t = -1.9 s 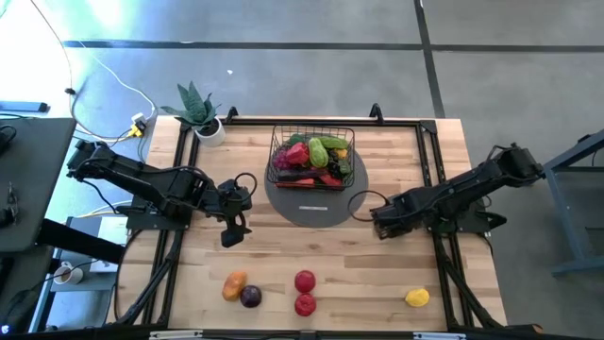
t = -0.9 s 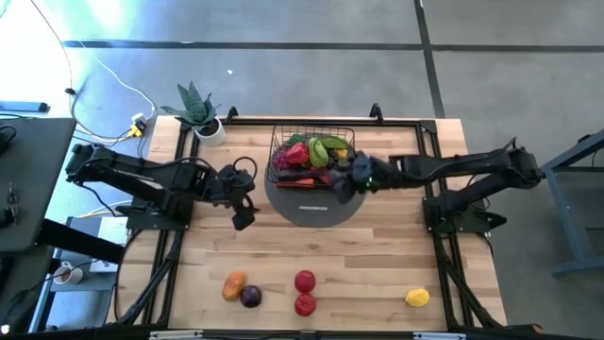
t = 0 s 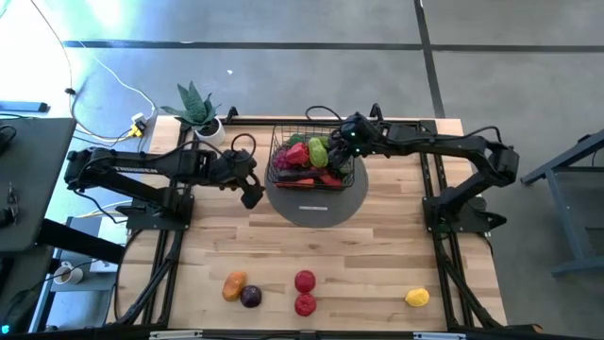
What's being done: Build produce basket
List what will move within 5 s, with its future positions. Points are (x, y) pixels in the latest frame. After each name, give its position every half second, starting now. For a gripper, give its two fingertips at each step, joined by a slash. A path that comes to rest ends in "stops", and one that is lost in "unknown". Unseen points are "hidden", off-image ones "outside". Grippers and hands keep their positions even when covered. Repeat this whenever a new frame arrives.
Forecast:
robot's left gripper: (253, 172)/(265, 188) (253, 171)/(265, 187) (252, 174)/(263, 190) (252, 197)/(260, 214) (244, 223)/(248, 243) (242, 228)/(244, 250) (239, 231)/(245, 250) stops
robot's right gripper: (331, 150)/(340, 143) (332, 149)/(344, 139) (333, 145)/(346, 134) (332, 176)/(343, 165) (334, 215)/(347, 204) (338, 237)/(351, 224) (329, 255)/(339, 241) (303, 267)/(306, 247) (294, 279)/(291, 253) (297, 286)/(293, 262) (304, 290)/(301, 268)

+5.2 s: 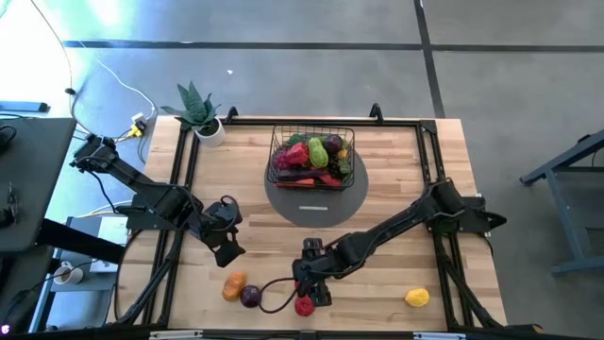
red pomegranate: (305, 281) hidden hidden hidden hidden hidden (288, 196) (288, 163) (287, 131) (285, 135) (285, 138)
robot's left gripper: (238, 233)/(245, 252) (238, 232)/(245, 252) (238, 232)/(245, 252) (238, 232)/(244, 252) (238, 232)/(244, 252) (238, 232)/(244, 252) (240, 229)/(246, 249) (247, 206)/(258, 224) (248, 181)/(263, 195) (248, 163)/(265, 175) (246, 157)/(263, 167)
robot's right gripper: (304, 290)/(301, 268) (305, 291)/(303, 270) (303, 289)/(302, 268) (302, 286)/(302, 266) (303, 282)/(305, 267) (297, 268)/(301, 253) (287, 224)/(293, 211) (281, 161)/(289, 149) (282, 135)/(291, 126) (279, 142)/(289, 129) (275, 147)/(282, 133)

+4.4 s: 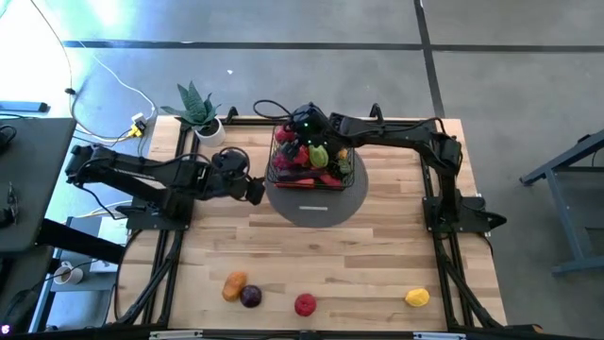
orange mango: (234, 286) (234, 286) (234, 286) (234, 286) (234, 286) (234, 286) (234, 286) (234, 286) (234, 286) (234, 286) (242, 265)
robot's left gripper: (248, 165)/(265, 178) (246, 157)/(264, 168) (246, 157)/(264, 168) (250, 180)/(265, 191) (237, 220)/(251, 233) (221, 248)/(234, 261) (218, 261)/(233, 274) (223, 270)/(238, 283) (224, 272)/(239, 285) (226, 274)/(235, 282) (237, 261)/(245, 270)
robot's right gripper: (279, 142)/(289, 129) (275, 146)/(282, 133) (276, 144)/(286, 127) (274, 156)/(284, 140) (267, 177)/(278, 163) (263, 205)/(274, 190) (263, 219)/(275, 203) (265, 219)/(277, 204) (267, 223)/(279, 207) (274, 224)/(288, 207) (275, 208)/(290, 192)

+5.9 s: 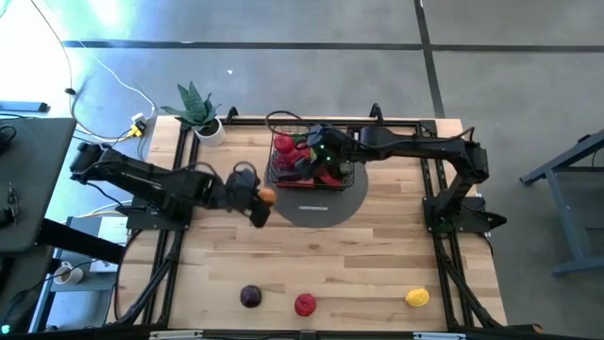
orange mango: (264, 200) (273, 171) (280, 159) (285, 163) (284, 169) stops
robot's left gripper: (265, 196)/(272, 204) (277, 163)/(285, 172) (279, 146)/(286, 156) (289, 150)/(297, 161) (285, 143)/(295, 156) (273, 152)/(280, 165) (265, 165)/(270, 180) (258, 187)/(263, 202) (256, 200)/(260, 216) (255, 201)/(259, 217) (248, 199)/(256, 213)
robot's right gripper: (296, 163)/(313, 149) (300, 152)/(317, 138) (307, 142)/(325, 129) (314, 134)/(332, 122) (314, 145)/(331, 131) (307, 176)/(324, 161) (307, 211)/(321, 193) (306, 243)/(322, 225) (298, 267)/(314, 253) (290, 286)/(305, 272) (296, 291)/(299, 261)

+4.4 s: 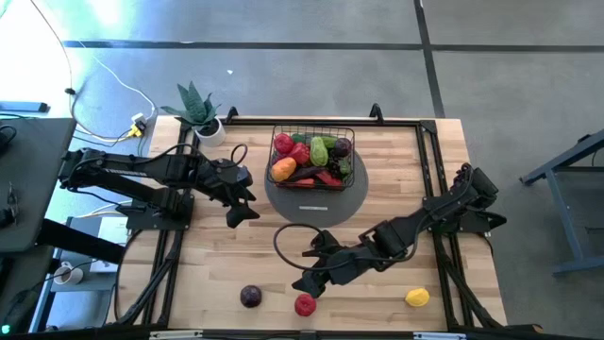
red pomegranate: (305, 304) (305, 304) (305, 304) (305, 304) (305, 304) hidden hidden (300, 280) (294, 232) (290, 190) (295, 170)
robot's left gripper: (256, 201)/(259, 217) (251, 199)/(258, 213) (244, 201)/(254, 213) (243, 202)/(253, 214) (243, 202)/(253, 214) (242, 202)/(253, 214) (242, 202)/(253, 214) (243, 202)/(252, 215) (244, 204)/(250, 220) stops
robot's right gripper: (293, 285)/(309, 272) (295, 290)/(301, 262) (300, 307)/(293, 274) (302, 318)/(292, 288) (307, 322)/(296, 296) (309, 319)/(299, 294) (307, 314)/(301, 298) (296, 297)/(297, 280) (283, 244)/(290, 230) (284, 193)/(293, 180) (292, 157)/(301, 144)

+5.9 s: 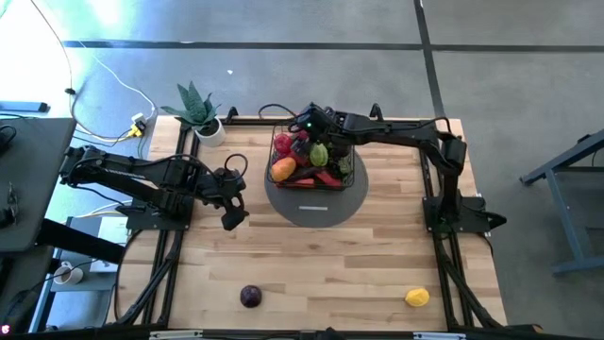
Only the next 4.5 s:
robot's left gripper: (241, 197)/(248, 214) (241, 199)/(248, 216) (237, 215)/(243, 232) (235, 238)/(237, 257) (242, 259)/(237, 282) (252, 274)/(240, 297) (257, 284)/(244, 305) (259, 286)/(246, 306) (261, 286)/(249, 306) (264, 283)/(255, 299)
robot's right gripper: (296, 138)/(308, 124) (297, 136)/(312, 121) (293, 147)/(310, 134) (286, 176)/(303, 162) (284, 194)/(302, 180) (285, 203)/(302, 189) (284, 203)/(302, 190) (285, 203)/(302, 190) (286, 207)/(303, 193) (291, 201)/(309, 188)

